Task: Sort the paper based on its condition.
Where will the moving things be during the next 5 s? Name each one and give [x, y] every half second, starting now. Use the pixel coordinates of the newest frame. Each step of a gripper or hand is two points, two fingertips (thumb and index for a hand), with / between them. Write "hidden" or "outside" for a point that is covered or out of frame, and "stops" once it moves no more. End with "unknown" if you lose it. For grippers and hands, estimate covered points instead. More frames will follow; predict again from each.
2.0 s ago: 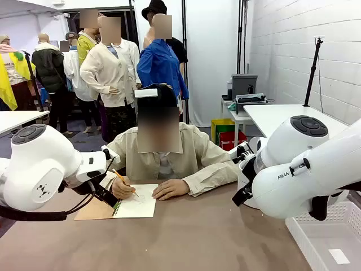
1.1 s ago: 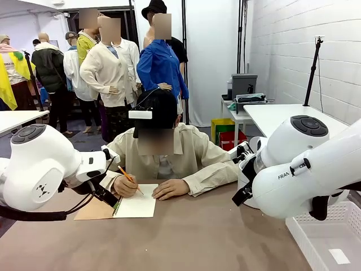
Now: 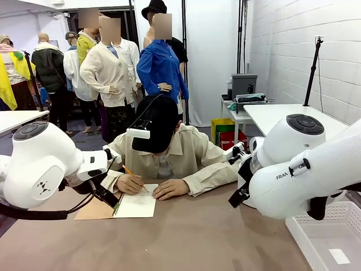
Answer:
orange pencil: [135, 178] [134, 178] [134, 176] [135, 176] [132, 176] [131, 177] [131, 176] [130, 176] [123, 173] [115, 170] [109, 171]
hand on the left: [140, 180]/[143, 185] [139, 180]/[141, 185] [139, 178]/[141, 184] [141, 179]/[143, 184] [137, 179]/[138, 185] [136, 181]/[136, 188] [136, 180]/[137, 186] [136, 179]/[137, 184] [128, 175]/[130, 180] [120, 170]/[123, 176] [114, 172]/[116, 179]
robot's left gripper: [119, 209]/[103, 197] [123, 199]/[106, 190] [111, 177]/[98, 168] [94, 158]/[85, 148] [83, 133]/[72, 124] [84, 132]/[72, 122] [83, 131]/[71, 121] [84, 125]/[73, 117] stops
robot's right gripper: [251, 193]/[233, 207] [235, 187]/[216, 201] [238, 161]/[217, 171] [250, 135]/[229, 140] [254, 114]/[232, 120] [253, 107]/[230, 113] [253, 107]/[230, 113] [253, 105]/[228, 112] [257, 103]/[232, 109] stops

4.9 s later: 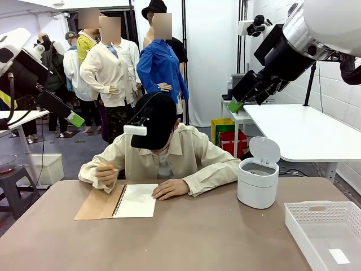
white sheet of notebook paper: [136, 200] [136, 200] [136, 200] [136, 200] [135, 199] [135, 196] [138, 181] [142, 162] [144, 165] [137, 175] [119, 181]
orange pencil: [109, 167] [107, 189] [107, 201] [107, 200] [107, 200] [106, 201] [107, 201] [107, 201] [113, 189] [115, 179] [101, 187]
hand on the left: [114, 167]/[117, 173] [112, 194]/[110, 203] [112, 209]/[107, 220] [113, 208]/[110, 219] [113, 207]/[111, 218] [112, 207]/[110, 218] [113, 207]/[110, 219] [113, 208]/[110, 219] [120, 191]/[121, 200] [121, 177]/[126, 183] [106, 181]/[108, 187]
hand on the right: [159, 186]/[152, 195] [144, 194]/[142, 209] [130, 201]/[132, 217] [123, 206]/[125, 217] [127, 204]/[125, 213] [131, 196]/[127, 201] [138, 176]/[133, 178] [145, 153]/[139, 153] [146, 156]/[140, 157] [145, 169]/[138, 175] [149, 170]/[142, 186]

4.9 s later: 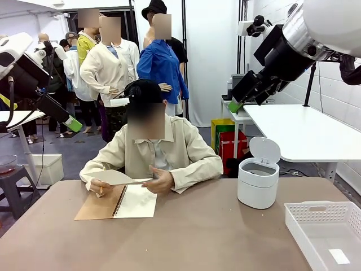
white sheet of notebook paper: [117, 178] [125, 194] [128, 200] [125, 190] [130, 183] [181, 172] [194, 169] [195, 169] [196, 169] stops
orange pencil: [102, 187] [97, 187] [97, 193] [95, 188] [96, 180] [103, 184] [111, 171] [119, 153] [126, 138] stops
hand on the left: [107, 180]/[110, 186] [104, 186]/[102, 193] [104, 190]/[102, 203] [106, 183]/[104, 193] [106, 177]/[104, 183] [109, 183]/[111, 189] [116, 169]/[119, 175] [124, 150]/[128, 155] [130, 135]/[135, 140] stops
hand on the right: [150, 167]/[142, 185] [143, 183]/[146, 190] [144, 189]/[149, 192] [143, 187]/[148, 190] [147, 187]/[154, 186] [185, 172]/[184, 177] [195, 168]/[191, 174] stops
robot's right gripper: [256, 103]/[232, 109] [256, 103]/[232, 109] [256, 103]/[232, 109] [256, 103]/[232, 109] [256, 103]/[232, 109] [256, 103]/[232, 109] [256, 103]/[232, 109] [256, 103]/[232, 109] [256, 107]/[231, 112] [246, 142]/[220, 135] [230, 160]/[207, 144]

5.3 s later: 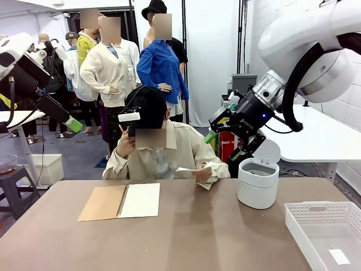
white sheet of notebook paper: [198, 168] [198, 168] [199, 167] [199, 167] [199, 167] [200, 165] [203, 163] [207, 160] [233, 145] [281, 142] [318, 159]
robot's right gripper: [230, 159]/[206, 143] [228, 170]/[208, 149] [221, 171]/[206, 149] [213, 177]/[199, 154] [208, 175]/[198, 159] [204, 170]/[201, 165] [203, 168]/[203, 167] [204, 155]/[204, 154] [227, 140]/[226, 140] [278, 129]/[278, 129] [318, 159]/[318, 159]

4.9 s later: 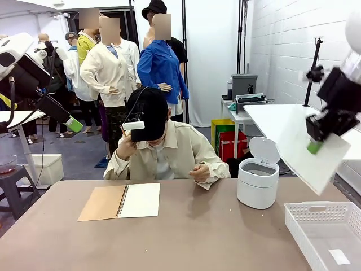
white sheet of notebook paper: [313, 151] [337, 187] [334, 185] [329, 195] [325, 207] [329, 226] [328, 235] [330, 237] [334, 245] [338, 253] [340, 257]
orange pencil: [126, 138] [129, 138] [129, 138] [126, 140] [122, 142] [113, 146] [129, 181] [130, 185] [130, 185] [131, 185] [127, 187]
hand on the left: [131, 137]/[136, 143] [133, 138]/[138, 145] [133, 138]/[138, 145] [130, 136]/[135, 143] [126, 136]/[131, 142] [115, 142]/[121, 148] [131, 180]/[133, 187] [134, 186]/[135, 192] [135, 186]/[135, 192] [135, 186]/[136, 192] [133, 187]/[131, 194]
hand on the right: [194, 168]/[189, 173] [193, 169]/[188, 173] [193, 169]/[188, 174] [178, 157]/[177, 156] [165, 145]/[167, 139] [160, 133]/[163, 127] [160, 188]/[154, 200] stops
robot's right gripper: [312, 150]/[311, 150] [338, 186]/[338, 186] [334, 184]/[334, 184] [335, 203]/[334, 203] [333, 207]/[333, 207] [336, 227]/[335, 227] [336, 237]/[336, 237] [340, 238]/[334, 238] outside/[348, 242] outside/[355, 228] outside/[345, 202]

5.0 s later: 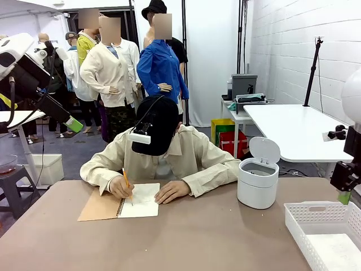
orange pencil: [127, 187] [130, 185] [134, 183] [133, 181] [130, 182] [127, 184] [125, 185] [129, 184] [128, 185] [124, 187] [126, 185]
hand on the left: [133, 187]/[131, 194] [134, 186]/[133, 192] [138, 184]/[139, 190] [138, 183]/[138, 189] [135, 183]/[135, 190] [132, 185]/[130, 192] [130, 186]/[128, 192] [133, 185]/[132, 192] [133, 186]/[132, 193] [129, 188]/[127, 195] [131, 186]/[130, 192]
robot's right gripper: outside/[345, 202] outside/[345, 206] [326, 156]/[299, 166] [268, 122]/[246, 128] [233, 97]/[211, 102] [223, 97]/[202, 101] [224, 97]/[203, 101] [224, 97]/[203, 101] [224, 97]/[203, 101] [220, 96]/[198, 99] [219, 97]/[197, 100]

